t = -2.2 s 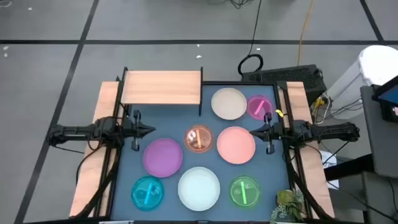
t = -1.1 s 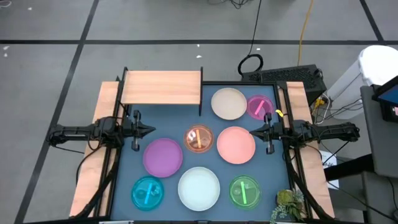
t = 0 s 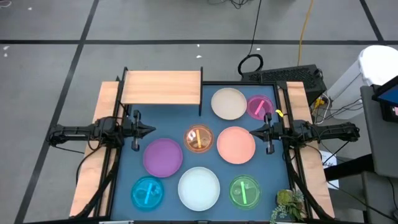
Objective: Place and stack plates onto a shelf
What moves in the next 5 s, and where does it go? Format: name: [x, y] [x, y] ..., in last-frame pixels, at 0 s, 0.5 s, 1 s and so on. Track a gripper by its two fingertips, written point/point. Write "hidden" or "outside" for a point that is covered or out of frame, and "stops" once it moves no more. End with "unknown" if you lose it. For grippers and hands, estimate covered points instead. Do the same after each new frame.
robot's right gripper: [248, 134]/[248, 134] [249, 134]/[249, 134] [248, 134]/[248, 134] [248, 134]/[248, 134] [249, 134]/[249, 134] [249, 134]/[249, 134] [250, 132]/[250, 132] [253, 127]/[253, 127] [248, 120]/[248, 120] [239, 123]/[239, 123] [237, 124]/[237, 124]

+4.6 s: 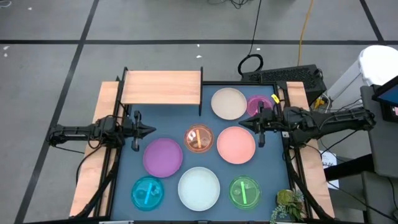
robot's left gripper: [156, 130]/[156, 130] [151, 124]/[151, 124] [150, 117]/[150, 117] [163, 129]/[163, 129] [169, 132]/[169, 132] stops
robot's right gripper: [238, 123]/[238, 123] [237, 124]/[237, 124] [237, 125]/[237, 125] [234, 127]/[234, 127] [245, 124]/[245, 124] [258, 122]/[260, 119] [256, 123]/[257, 118] [256, 123]/[259, 116] [256, 121]/[260, 114] stops

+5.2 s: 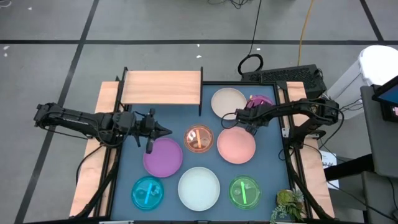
translucent pink plate: [260, 107] [261, 106] [261, 106] [260, 106] [254, 101] [246, 96] [229, 92] [211, 115] [206, 140] [204, 148] [204, 149]
robot's left gripper: [172, 132]/[172, 132] [172, 132]/[172, 132] [172, 132]/[172, 132] [172, 132]/[172, 132] [172, 132]/[172, 132] [172, 133]/[172, 133] [172, 133]/[172, 133] [173, 133]/[173, 140] [184, 140]/[183, 150] [188, 148]/[186, 158] [190, 151]/[187, 160]
robot's right gripper: [257, 118]/[260, 112] [258, 119]/[259, 117] [258, 118]/[258, 118] [256, 116]/[256, 116] [253, 113]/[253, 113] [243, 104]/[243, 104] [226, 105]/[226, 105] [217, 130]/[217, 130] [215, 153]/[215, 153] [213, 160]/[213, 160] [211, 162]/[211, 162]

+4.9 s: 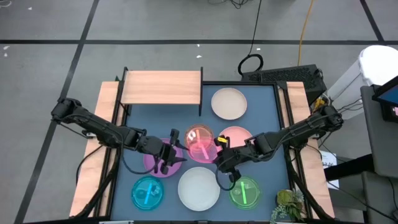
translucent pink plate: [204, 149] [205, 150] [205, 150] [205, 150] [204, 151] [203, 151] [203, 151] [202, 150] [199, 140] [189, 110] [171, 82]
robot's left gripper: [190, 150]/[187, 159] [190, 153]/[188, 158] [192, 153]/[190, 158] [192, 154]/[190, 159] [194, 154]/[192, 159] [193, 158]/[192, 160] [193, 159]/[192, 160] [192, 160]/[192, 160] [188, 154]/[188, 154] [181, 123]/[181, 123] [170, 93]/[170, 93]
robot's right gripper: [212, 161]/[212, 161] [212, 162]/[212, 162] [212, 162]/[212, 162] [211, 162]/[211, 162] [211, 162]/[211, 162] [211, 163]/[211, 163] [210, 164]/[209, 162] [208, 165]/[205, 156] [223, 153]/[222, 143] [236, 136]/[237, 126] [237, 136]/[238, 126]

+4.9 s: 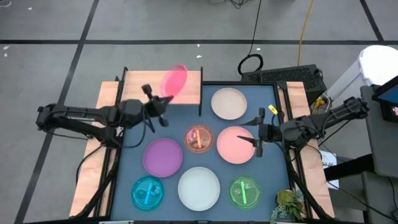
translucent pink plate: [174, 82] [160, 83] [149, 85] [142, 87] [138, 88] stops
robot's left gripper: [173, 95]/[173, 96] [161, 91]/[161, 91] [152, 96]/[152, 96] [146, 97]/[146, 98] [143, 96]/[143, 97] [143, 96]/[144, 97] [145, 94]/[147, 96] [154, 101]/[156, 104] [163, 113]/[165, 116] [167, 122]/[168, 125] [167, 122]/[168, 126]
robot's right gripper: [237, 136]/[238, 126] [237, 136]/[238, 126] [237, 136]/[238, 126] [236, 136]/[238, 126] [236, 137]/[237, 127] [236, 137]/[237, 127] [236, 137]/[237, 127] [236, 137]/[237, 127] [229, 136]/[231, 127] [218, 142]/[218, 133] [211, 147]/[211, 138]

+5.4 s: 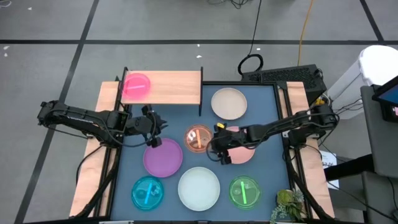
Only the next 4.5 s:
robot's left gripper: [167, 122]/[168, 125] [167, 122]/[168, 125] [167, 122]/[168, 125] [167, 122]/[168, 125] [167, 122]/[168, 125] [167, 122]/[168, 125] [168, 122]/[169, 125] [169, 122]/[170, 125] [171, 123]/[171, 126] [182, 128]/[183, 132]

